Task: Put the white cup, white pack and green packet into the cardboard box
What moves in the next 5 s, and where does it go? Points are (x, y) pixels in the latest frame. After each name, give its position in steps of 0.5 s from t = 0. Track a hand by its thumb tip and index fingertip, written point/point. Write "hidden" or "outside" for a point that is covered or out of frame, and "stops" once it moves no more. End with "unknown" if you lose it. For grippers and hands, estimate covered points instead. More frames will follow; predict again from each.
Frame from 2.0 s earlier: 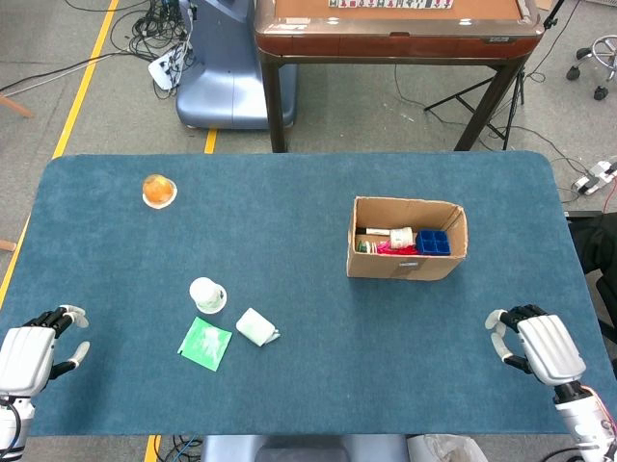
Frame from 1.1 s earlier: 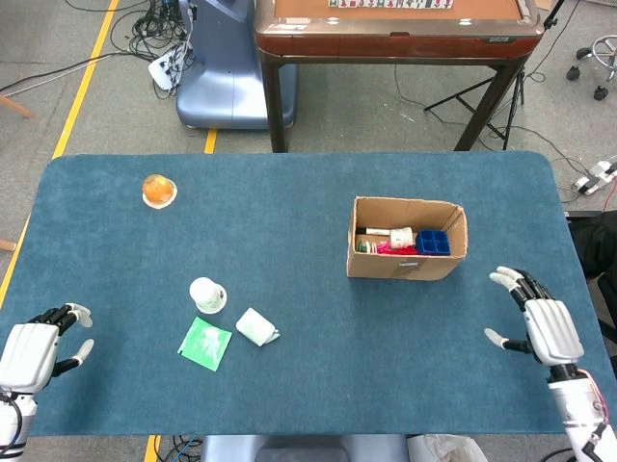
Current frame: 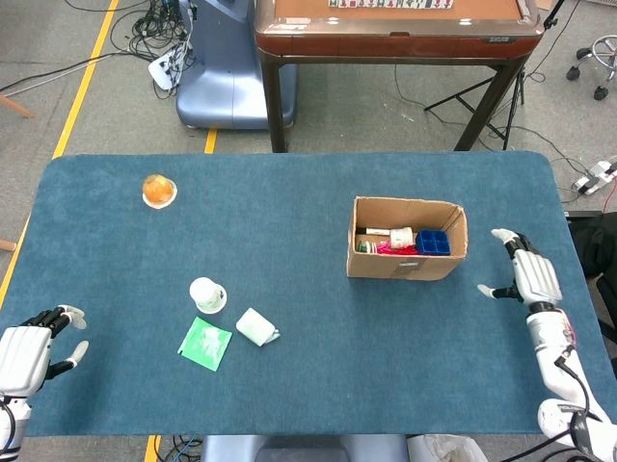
cardboard box: (407, 239) (384, 238) (348, 236) (322, 233) (303, 227) (279, 222) (266, 220) stops
left hand: (86, 343)/(84, 326) (83, 343)/(81, 326) (82, 343)/(80, 326) (80, 343)/(78, 326) (78, 343)/(77, 327) (76, 344)/(73, 327) (74, 344)/(71, 327) (80, 345)/(78, 330) (96, 345)/(96, 328) (124, 342)/(130, 302) (165, 333)/(180, 280)
right hand: (478, 287)/(493, 232) (436, 293)/(448, 238) (401, 295)/(406, 241) (377, 285)/(378, 242) (358, 274)/(358, 237) (335, 269)/(335, 232) (324, 267)/(322, 228) (365, 283)/(357, 224) (461, 312)/(458, 249) (515, 332)/(526, 266) (546, 336)/(570, 270)

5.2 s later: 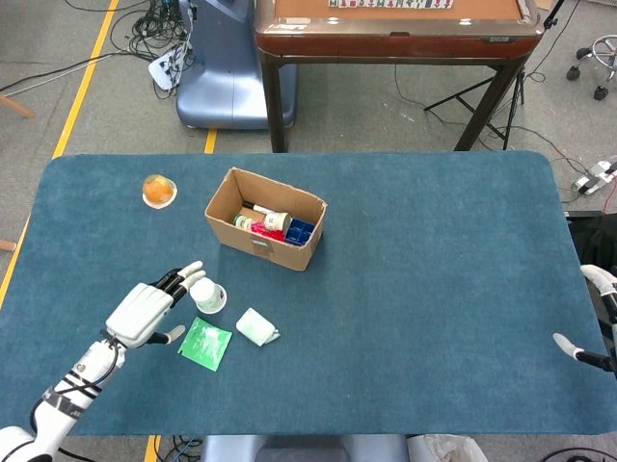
white cup: (207, 295) (207, 295) (207, 295) (206, 295) (193, 290) (173, 254) (206, 222) (245, 209) (245, 204) stops
left hand: (183, 328)/(204, 273) (197, 321)/(224, 273) (205, 313)/(230, 273) (201, 313)/(220, 280) (192, 307)/(203, 277) (174, 273)/(181, 239) (206, 240)/(212, 204) (241, 227)/(254, 187) (234, 239)/(255, 183) (208, 284)/(232, 233) (183, 337)/(207, 298)
right hand: (554, 335)/(582, 269) (558, 337)/(586, 269) (551, 340)/(574, 272) (547, 341)/(569, 272) (545, 341)/(564, 273) (542, 342)/(560, 275) (541, 341)/(558, 275) (543, 341)/(559, 275) (540, 342)/(554, 276) stops

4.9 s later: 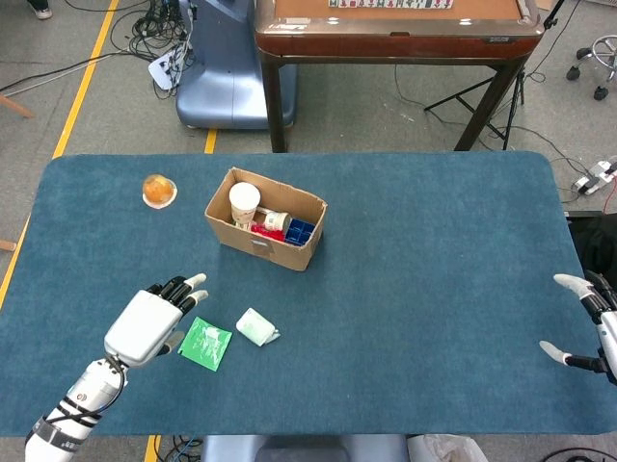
white pack: (256, 327) (256, 327) (256, 327) (256, 327) (256, 327) (256, 327) (255, 330) (253, 334) (245, 338) (237, 339) (224, 298)
left hand: (182, 334)/(206, 295) (189, 355)/(213, 321) (212, 352)/(237, 322) (231, 348)/(257, 320) (238, 344)/(265, 313) (243, 343)/(270, 312) (243, 343)/(269, 316) (243, 345)/(265, 320) (240, 345)/(257, 326) (233, 345)/(250, 325) (218, 306)/(235, 281)
right hand: (541, 343)/(554, 277) (542, 344)/(555, 278) (550, 341)/(568, 275) (565, 338)/(588, 272) (576, 337)/(604, 271) (582, 337)/(611, 271) (582, 337)/(612, 271) (581, 337)/(610, 271) (581, 337)/(611, 272) (578, 338)/(607, 272) (576, 339)/(602, 273)

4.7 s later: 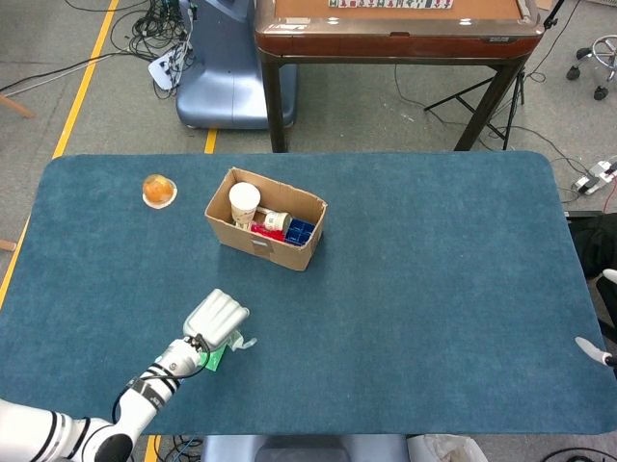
white pack: (230, 334) (221, 280) (245, 251) (271, 227) (297, 224) (271, 230) (262, 231) stops
left hand: (227, 340)/(244, 320) (214, 289)/(230, 262) (237, 262)/(250, 233) (262, 240)/(273, 210) (287, 236)/(302, 192) (279, 242)/(297, 184) (242, 277)/(264, 228) (206, 321)/(229, 279) (198, 343)/(225, 302) (192, 359)/(221, 320) (191, 362)/(218, 322)
right hand: (577, 339)/(603, 272) (576, 339)/(602, 273) (573, 339)/(599, 273) (571, 340)/(596, 274) (572, 342)/(595, 275) (569, 342)/(592, 275) (561, 342)/(581, 276) (557, 344)/(576, 277) (553, 343)/(570, 277) stops

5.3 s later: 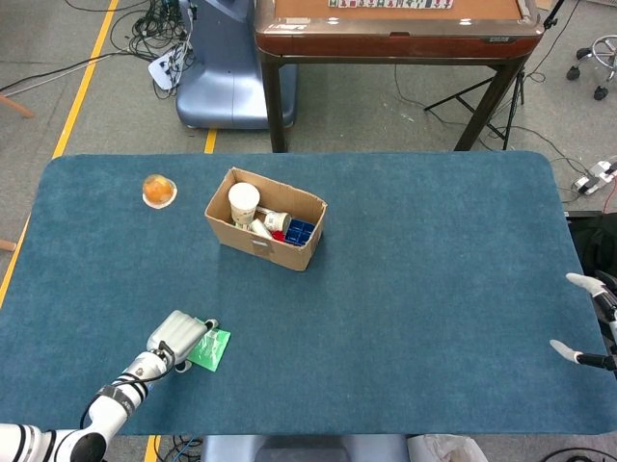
green packet: (204, 344) (203, 346) (205, 348) (203, 352) (196, 347) (191, 327) (210, 275) (247, 244) (269, 230) (277, 226) (282, 220)
left hand: (190, 364)/(216, 325) (190, 366)/(215, 328) (192, 366)/(216, 329) (195, 365)/(215, 338) (194, 357)/(207, 340) (188, 338)/(200, 318) (207, 286)/(218, 264) (244, 255)/(254, 230) (265, 242)/(280, 203) (271, 241)/(295, 180) (269, 238)/(292, 172)

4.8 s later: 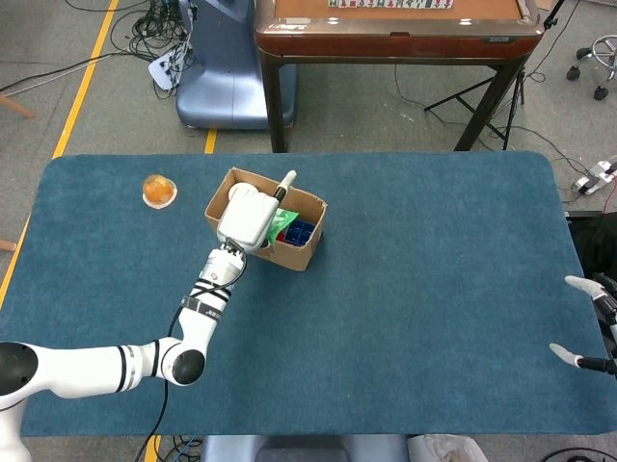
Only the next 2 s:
green packet: (277, 223) (290, 214) stops
left hand: (269, 241)/(294, 172) (268, 234)/(289, 171) (249, 261)/(271, 210) (184, 299)/(200, 250) (138, 333)/(147, 284)
right hand: (550, 346)/(566, 279) (550, 346)/(564, 279) (546, 346)/(559, 280) stops

